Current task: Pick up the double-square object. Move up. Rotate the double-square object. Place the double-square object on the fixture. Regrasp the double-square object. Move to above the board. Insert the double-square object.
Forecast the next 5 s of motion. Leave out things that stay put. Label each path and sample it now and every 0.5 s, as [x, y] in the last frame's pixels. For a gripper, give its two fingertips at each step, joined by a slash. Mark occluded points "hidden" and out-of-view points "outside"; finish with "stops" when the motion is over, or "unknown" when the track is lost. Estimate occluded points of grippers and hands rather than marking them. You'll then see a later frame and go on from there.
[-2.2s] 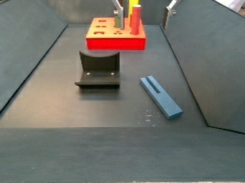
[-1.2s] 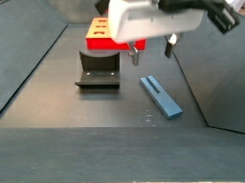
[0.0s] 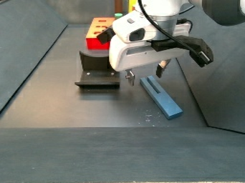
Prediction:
blue slotted double-square block: [160, 97] [160, 97] [159, 98] [158, 99] [159, 100] [162, 91] [167, 77] [170, 67] [162, 70] [152, 69] [143, 67]
gripper: [133, 84]/[156, 77] [135, 89]/[158, 82] [140, 90]/[154, 86] [141, 89]/[152, 86] [143, 91]/[154, 88] [144, 84]/[155, 80] [146, 73]/[158, 70] [150, 59]/[163, 57] [149, 59]/[164, 60] [149, 58]/[164, 61] [150, 57]/[163, 62]

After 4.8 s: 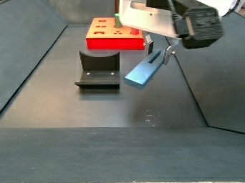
blue slotted double-square block: [145, 68] [141, 65] [139, 62] [139, 58] [139, 55] [143, 53] [147, 51] [153, 50] [154, 52] [152, 65] [151, 75]
gripper: [150, 57]/[163, 62] [151, 57]/[162, 63] [153, 56]/[160, 63] [155, 56]/[158, 64] [158, 56]/[155, 63] [160, 57]/[153, 63] [162, 58]/[151, 61] [163, 59]/[149, 60] [163, 61]/[149, 61] [160, 76]/[147, 76] [162, 86]/[140, 87]

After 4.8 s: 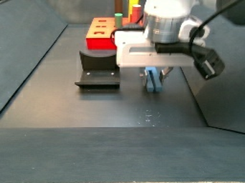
gripper: [158, 83]/[146, 84] [165, 83]/[137, 83] [169, 68]/[139, 69] [173, 55]/[142, 57] [169, 55]/[144, 64] [164, 53]/[148, 66] [159, 52]/[154, 68] [154, 52]/[160, 69] [149, 52]/[165, 68] [145, 53]/[170, 67] [142, 55]/[173, 64]

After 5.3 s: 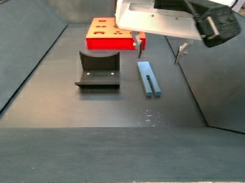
blue slotted double-square block: [149, 78] [149, 78] [149, 78] [149, 78] [150, 76] [152, 68] [154, 53] [157, 36] [156, 22] [139, 21] [123, 19]
gripper: [141, 57]/[173, 62] [141, 59]/[173, 60] [140, 69]/[171, 69] [139, 81]/[167, 82] [145, 88]/[157, 88] [146, 77]/[159, 77] [148, 64]/[162, 64] [151, 44]/[167, 45] [147, 29]/[164, 30] [128, 27]/[144, 28] [113, 27]/[128, 28]

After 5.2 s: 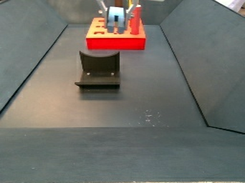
blue slotted double-square block: [116, 19] [105, 14] [96, 8] [98, 18] [99, 42] [99, 50] [99, 58] stops
gripper: [108, 27]/[123, 28] [97, 25]/[113, 26] [89, 25]/[105, 24] [91, 38]/[106, 37] [93, 62]/[106, 62] [92, 74]/[105, 74] [83, 69]/[111, 69] [79, 50]/[110, 51] [76, 28]/[108, 28] outside outside

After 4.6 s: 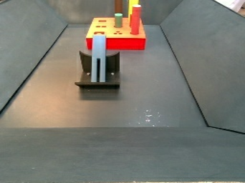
gripper: outside outside outside outside outside outside outside outside [81, 1]/outside [84, 26]/[114, 24] [86, 43]/[114, 42]

